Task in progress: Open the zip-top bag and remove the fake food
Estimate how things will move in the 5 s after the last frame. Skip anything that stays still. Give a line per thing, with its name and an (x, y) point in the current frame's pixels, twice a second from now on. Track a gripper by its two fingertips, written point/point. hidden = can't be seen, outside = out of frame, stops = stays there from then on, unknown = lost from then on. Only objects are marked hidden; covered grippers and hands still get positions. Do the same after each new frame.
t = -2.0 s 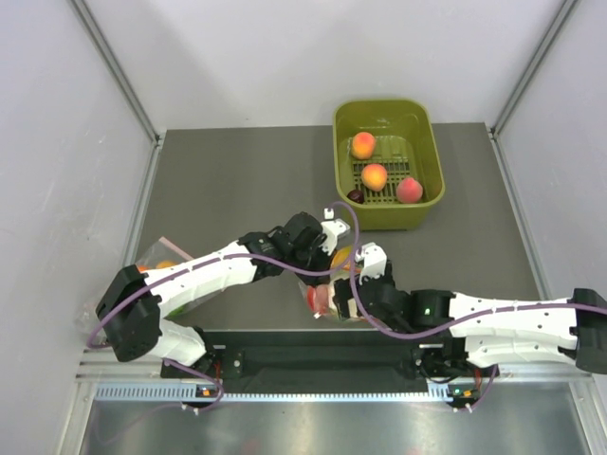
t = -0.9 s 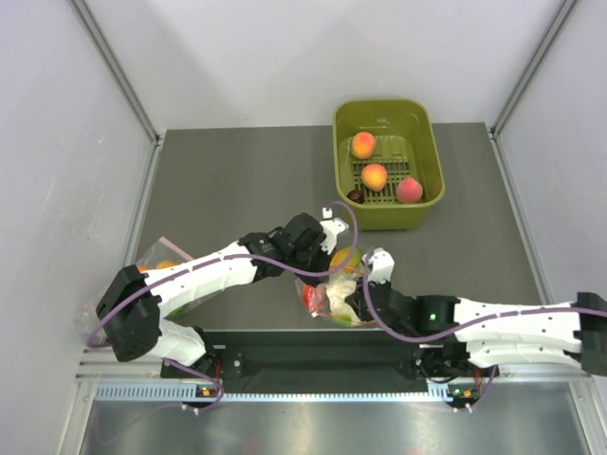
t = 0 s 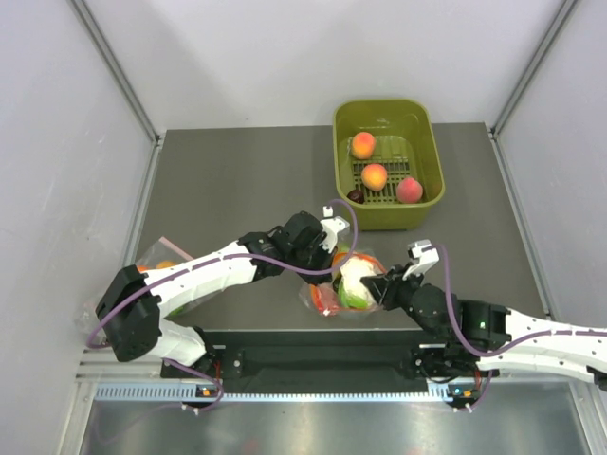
clear zip-top bag with orange zipper: (339, 282) (333, 282) (329, 282) (328, 280) (330, 278) (330, 277) (330, 277) (330, 277) (328, 275) (326, 273) (324, 271)
white toy cauliflower: (357, 282) (341, 294) (348, 280) (386, 214) (392, 171) (381, 184) (382, 195) stops
yellow-orange toy mango: (343, 261) (340, 262) (336, 262) (334, 260) (333, 258) (333, 258) (333, 258) (333, 258) (330, 255) (328, 251) (326, 248)
red-orange toy fruit: (322, 298) (315, 296) (308, 293) (307, 289) stops
dark purple toy plum: (356, 196) (356, 196) (356, 196) (356, 196) (356, 196) (353, 190) (349, 182) stops
robot's left gripper: (331, 280)/(331, 280) (323, 280)/(324, 280) (315, 270)/(315, 271) (315, 267)/(315, 267) (315, 263)/(315, 263) (314, 262)/(315, 262) (314, 262)/(315, 262) (314, 262)/(314, 262) (315, 262)/(315, 263) (318, 265)/(318, 265) (316, 269)/(316, 269)
robot's right gripper: (367, 276)/(371, 275) (340, 291)/(344, 288) (357, 286)/(360, 283) (398, 211)/(404, 208) (397, 166)/(402, 166) (373, 170)/(404, 166) (377, 168)/(409, 159) (325, 278)/(337, 252) (319, 284)/(339, 270) (324, 276)/(350, 268) (320, 277)/(347, 274)

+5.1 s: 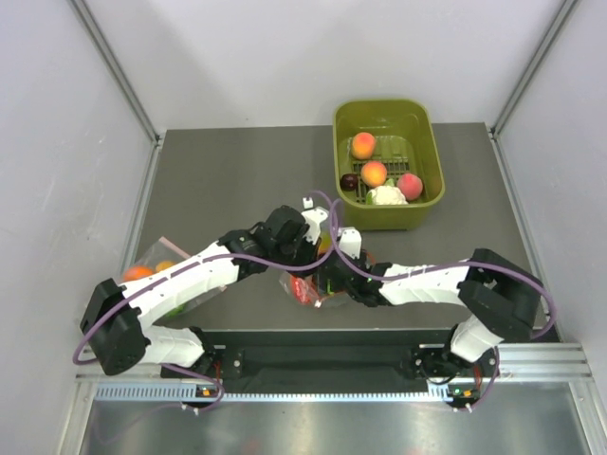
green toy cucumber: (332, 277) (336, 268) (337, 266) (333, 286) (347, 286) (397, 222) (406, 167) (398, 164) (393, 166) stops
yellow-orange toy mango: (325, 247) (325, 249) (327, 255) (330, 262) stops
robot's right gripper: (321, 279)/(346, 277) (332, 277)/(346, 275) (339, 280)/(353, 276) (337, 305)/(348, 299) (352, 311)/(361, 303) (394, 247)/(409, 242) (404, 186)/(418, 185) (392, 153)/(424, 150) (395, 168)/(429, 163) (331, 269)/(348, 254) (311, 282)/(330, 270)

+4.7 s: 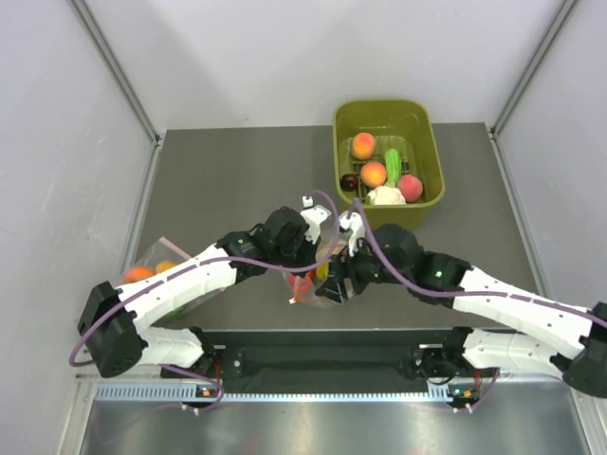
clear zip-top bag with orange zipper: (323, 271) (322, 270) (318, 268) (314, 269) (308, 274) (303, 280) stops
yellow-orange toy mango: (326, 264) (327, 262) (325, 256) (322, 253) hidden hidden (283, 269) (282, 267) (285, 266) (282, 274) (276, 291)
red-orange toy fruit: (301, 281) (300, 280) (298, 280) (296, 283) (289, 290) (287, 298) (284, 305) (285, 298) (290, 295) (291, 300) (293, 310)
robot's left gripper: (315, 265)/(315, 265) (313, 263)/(313, 263) (314, 264)/(314, 264) (312, 269)/(312, 269) (315, 277)/(316, 278) (316, 285)/(316, 286) (318, 279)/(321, 282) (294, 249)/(318, 267) (265, 233)/(296, 244) (274, 255)/(292, 261) (288, 271)/(288, 271)
robot's right gripper: (316, 290)/(331, 274) (314, 277)/(335, 266) (316, 267)/(341, 259) (311, 265)/(335, 256) (307, 267)/(327, 257) (299, 276)/(317, 263) (299, 274)/(309, 267) (314, 270)/(325, 265) (327, 268)/(338, 264) (328, 266)/(339, 262) (318, 271)/(328, 265)

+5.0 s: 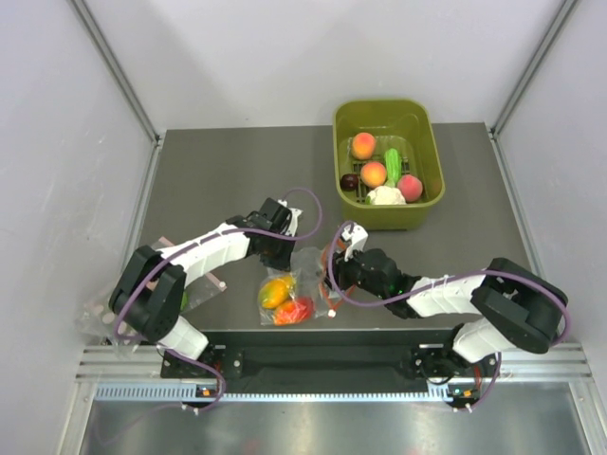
clear zip-top bag with orange zipper: (300, 283) (305, 283) (311, 283) (307, 283) (304, 283) (305, 278) (305, 268) (304, 267) (307, 267) (311, 270) (314, 273)
yellow-orange toy mango: (276, 291) (285, 284) (293, 276) (295, 274) (295, 270) (298, 266) (297, 262) (297, 262) (304, 263) stops
red-orange toy fruit: (293, 310) (294, 305) (295, 301) (288, 298) (281, 292) (285, 289) (285, 287) (285, 287) (287, 289) (292, 293) (298, 298)
robot's left gripper: (289, 271)/(289, 271) (296, 262)/(296, 262) (308, 253)/(308, 253) (313, 255)/(313, 255) (316, 255)/(316, 255) (297, 243)/(316, 250) (261, 253)/(291, 262) (271, 273)/(284, 276) (289, 275)/(289, 275) (292, 280)/(292, 280) (295, 284)/(295, 284)
robot's right gripper: (318, 271)/(328, 265) (314, 288)/(326, 277) (310, 308)/(323, 289) (296, 317)/(308, 293) (293, 309)/(300, 299) (306, 290)/(312, 284) (315, 281)/(321, 276) (316, 279)/(323, 274) (308, 283)/(326, 268) (311, 274)/(331, 259) (302, 287)/(311, 269)

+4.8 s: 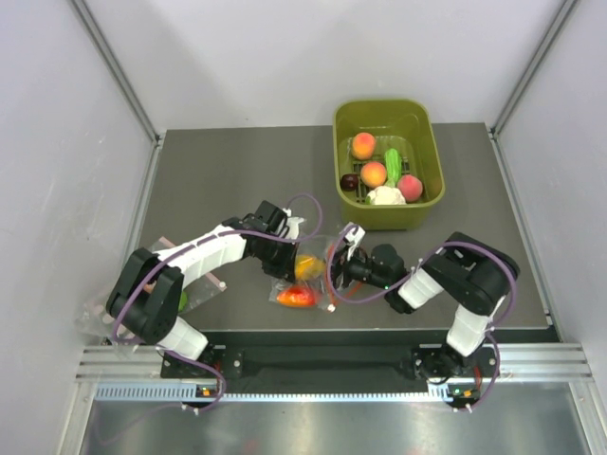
yellow-orange toy mango: (306, 267) (303, 269) (302, 269) (305, 268) (308, 267) (311, 266) (311, 267) (325, 263) (336, 268) (354, 258) (374, 227)
red-orange toy fruit: (297, 297) (299, 300) (301, 302) (306, 302) (309, 303) (312, 303) (313, 303) (307, 291) (297, 287) (296, 283) (295, 282)
robot's left gripper: (294, 283)/(294, 283) (295, 289)/(295, 289) (296, 288)/(296, 288) (299, 285)/(299, 286) (304, 289)/(304, 289) (307, 290)/(307, 290) (306, 290)/(306, 290) (295, 274)/(295, 274) (285, 269)/(285, 269) stops
robot's right gripper: (309, 277)/(323, 260) (302, 287)/(307, 278) (316, 276)/(316, 276) (312, 280)/(318, 273) (304, 282)/(319, 265) (304, 277)/(320, 262) (309, 278)/(317, 270) (333, 279)/(343, 271) (342, 284)/(352, 276) (357, 278)/(369, 270) (376, 239)/(391, 233)

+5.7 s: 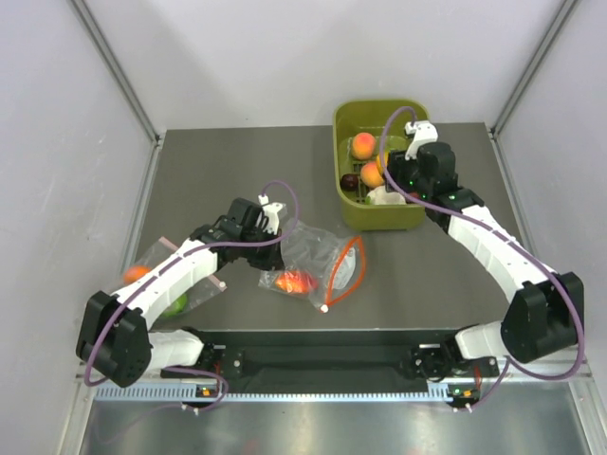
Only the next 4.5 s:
yellow-orange toy mango: (386, 165) (405, 167) (411, 161) stops
red-orange toy fruit: (296, 282) (296, 282) (296, 282) (295, 285) (295, 288) (293, 291) (293, 286) (298, 284) (304, 290) (307, 295)
robot's left gripper: (284, 268)/(284, 268) (284, 268)/(284, 268) (284, 268)/(284, 268) (284, 268)/(284, 268) (285, 273)/(285, 273) (289, 276)/(289, 276) (289, 276)/(289, 276) (285, 277)/(285, 277) (287, 288)/(287, 288) (288, 289)/(288, 289)
robot's right gripper: (385, 175)/(405, 172) (384, 172)/(418, 166) (353, 253)/(371, 245) (336, 281)/(351, 272) (308, 291)/(323, 275) (300, 307)/(313, 286) (308, 298)/(310, 295) (319, 290)/(322, 286) (307, 290)/(323, 276) (298, 286)/(319, 272)

